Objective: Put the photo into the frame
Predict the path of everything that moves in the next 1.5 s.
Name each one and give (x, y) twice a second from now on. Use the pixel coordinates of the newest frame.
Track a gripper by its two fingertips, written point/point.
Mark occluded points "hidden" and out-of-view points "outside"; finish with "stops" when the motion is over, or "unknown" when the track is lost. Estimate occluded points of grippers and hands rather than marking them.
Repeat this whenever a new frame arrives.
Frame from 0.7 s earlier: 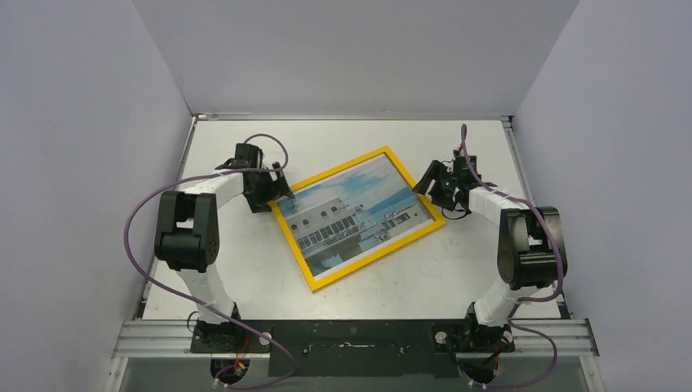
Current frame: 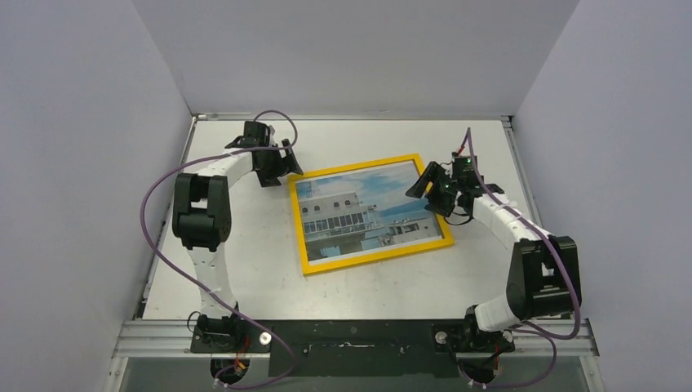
robot's left gripper: (280, 183)/(302, 172) (244, 175)/(275, 163) (208, 204)/(246, 190) (186, 201)/(226, 188)
robot's right gripper: (408, 194)/(426, 207) (453, 188)/(479, 205) (506, 183)/(543, 211) (542, 191)/(583, 224)

